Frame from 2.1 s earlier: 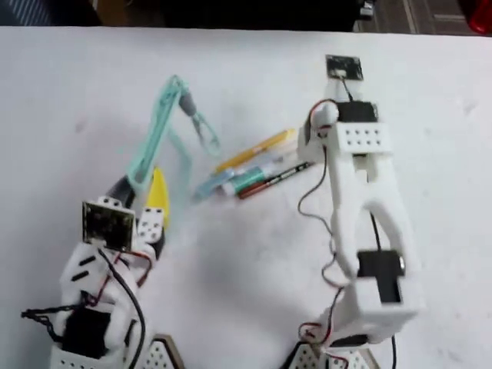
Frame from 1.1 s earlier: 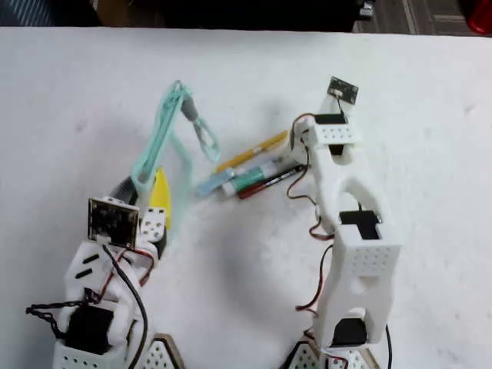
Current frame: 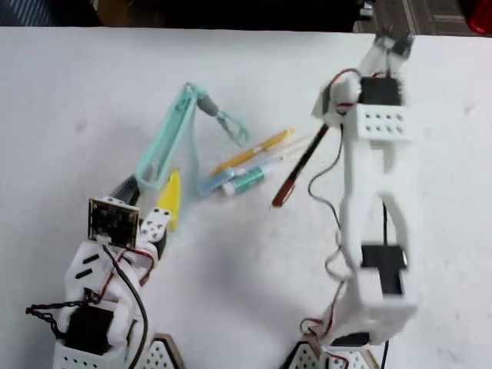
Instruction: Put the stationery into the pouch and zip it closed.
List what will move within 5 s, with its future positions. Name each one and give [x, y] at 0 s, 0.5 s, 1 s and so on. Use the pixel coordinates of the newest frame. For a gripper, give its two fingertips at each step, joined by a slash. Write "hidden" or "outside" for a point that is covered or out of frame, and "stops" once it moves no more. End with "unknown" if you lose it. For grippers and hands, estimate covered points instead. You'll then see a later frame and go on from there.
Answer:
red and black pen: [304, 160] [323, 100] [222, 90] hidden hidden hidden hidden hidden hidden hidden hidden
right gripper: [325, 119]/[333, 123] [354, 48]/[364, 48] [229, 42]/[250, 36] [174, 50]/[206, 35] [166, 68]/[209, 42] [169, 77]/[218, 45] [306, 96]/[352, 112] [305, 132]/[336, 151] [304, 134]/[333, 153] [304, 136]/[329, 154] [302, 138]/[322, 154]

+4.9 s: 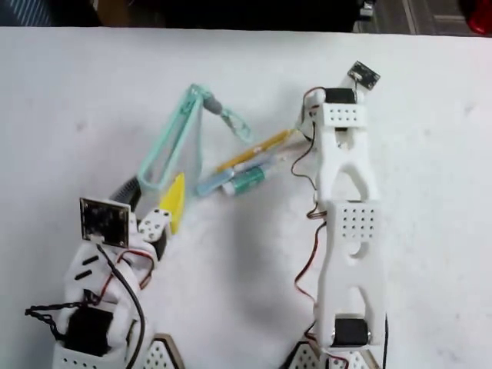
pale pink and lavender pen: [278, 155] [276, 167] [287, 146] [291, 109] [273, 84] [247, 84] [239, 79] [222, 82] [197, 94] [173, 105] hidden
green and white glue stick: [249, 179] [258, 196] stops
right gripper: [303, 137]/[327, 155] [300, 140]/[312, 150] [313, 115]/[321, 122] [323, 68]/[333, 74] [306, 34]/[319, 38] [277, 32]/[291, 34] [267, 28]/[283, 30] [241, 30]/[257, 31] [204, 40]/[220, 37] [167, 50]/[183, 44] [173, 53]/[205, 41]

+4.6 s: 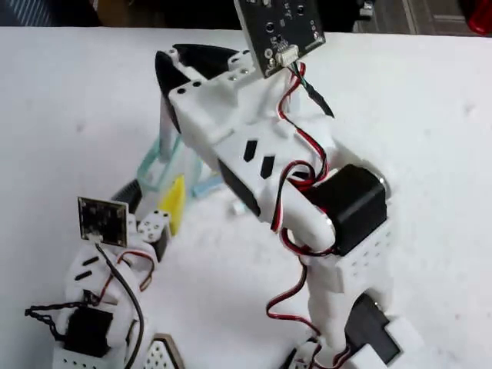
yellow mechanical pencil: hidden hidden [254, 151] [254, 151] [254, 151] [254, 151] [254, 151] [257, 153] [260, 155] [264, 159] [268, 150]
light blue lead case: [213, 185] [213, 185] [213, 185] [213, 185] [213, 185] [213, 185] [213, 185] [212, 188] [213, 191] [215, 194] [216, 195]
right gripper: [160, 52]/[175, 45] [176, 53]/[213, 40] [193, 55]/[251, 35] [294, 68]/[341, 83] [289, 115]/[321, 129] [270, 125]/[301, 137] [259, 135]/[286, 145] [268, 137]/[284, 146] [275, 136]/[286, 144] [280, 138]/[290, 144] [284, 125]/[294, 131]

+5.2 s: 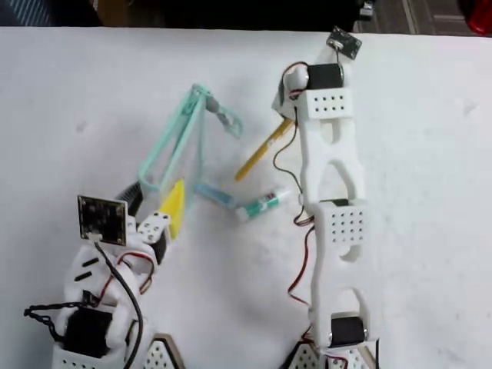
yellow mechanical pencil: [270, 142] [272, 138] [275, 91] [218, 81] [172, 111] [173, 135] hidden hidden hidden hidden hidden
green and white glue stick: [263, 204] [263, 204] [263, 204] [263, 204] [263, 204] hidden [263, 204] [263, 204] [263, 205] [267, 211] [274, 205]
right gripper: [286, 116]/[295, 122] [292, 109]/[301, 115] [300, 47]/[314, 51] [231, 35]/[251, 33] [162, 67]/[187, 53] [177, 87]/[219, 64] [214, 102]/[266, 86] [246, 151]/[288, 147] [262, 186]/[295, 191] [266, 196]/[290, 203] [278, 180]/[295, 186]

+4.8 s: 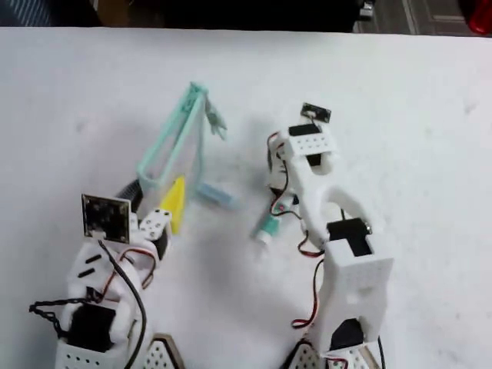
translucent teal zipper pouch: [174, 155] [177, 156] [179, 157] [179, 157] [179, 157] [181, 159] [182, 162] [180, 163] [178, 163] [169, 162] [156, 158]
green and white glue stick: [274, 221] [276, 182] [248, 134] [202, 93] [184, 96] [166, 105] [164, 104] hidden hidden hidden hidden
left gripper: [146, 175]/[184, 175] [150, 176]/[188, 177] [152, 177]/[190, 177] [152, 177]/[190, 177] [152, 177]/[190, 177] [154, 177]/[192, 179] [156, 176]/[195, 180] [155, 176]/[193, 180] [154, 175]/[192, 179] [139, 177]/[178, 175] [115, 181]/[156, 169]
right gripper: [278, 196]/[295, 202] [278, 157]/[295, 163] [248, 104]/[264, 106] [190, 54]/[204, 49] [157, 58]/[170, 52] [138, 74]/[150, 68] [138, 81]/[151, 74] [144, 102]/[162, 91] [150, 123]/[173, 108] [170, 148]/[192, 134] [200, 177]/[218, 165]

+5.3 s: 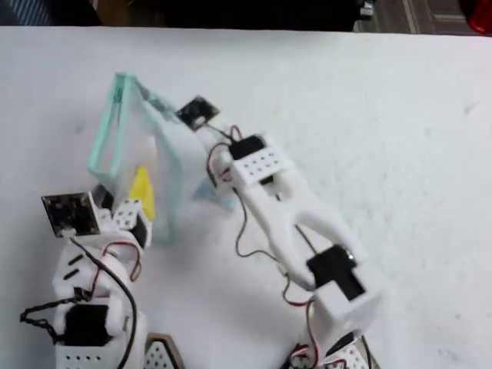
translucent teal zipper pouch: [148, 156] [144, 156] [141, 156] [169, 155] [180, 158] [178, 158] [177, 155] [178, 155] [174, 153] [162, 150] [155, 151]
light blue lead case: [216, 195] hidden hidden [224, 113] [170, 127] [147, 138] [159, 128] [168, 125] [164, 120] [151, 111] hidden
left gripper: [100, 183]/[142, 165] [101, 183]/[143, 165] [102, 182]/[144, 165] [143, 178]/[178, 174] [158, 177]/[193, 181] [155, 178]/[191, 180] [153, 176]/[189, 179] [151, 175]/[185, 178] [146, 174]/[179, 175] [137, 175]/[166, 171] [131, 177]/[154, 171]
right gripper: [218, 194]/[234, 183] [220, 187]/[234, 178] [222, 181]/[234, 173] [217, 129]/[233, 122] [161, 133]/[178, 119] [138, 145]/[155, 128] [147, 128]/[165, 115] [156, 124]/[175, 112] [165, 122]/[192, 106] [192, 116]/[235, 97] [227, 112]/[275, 100]

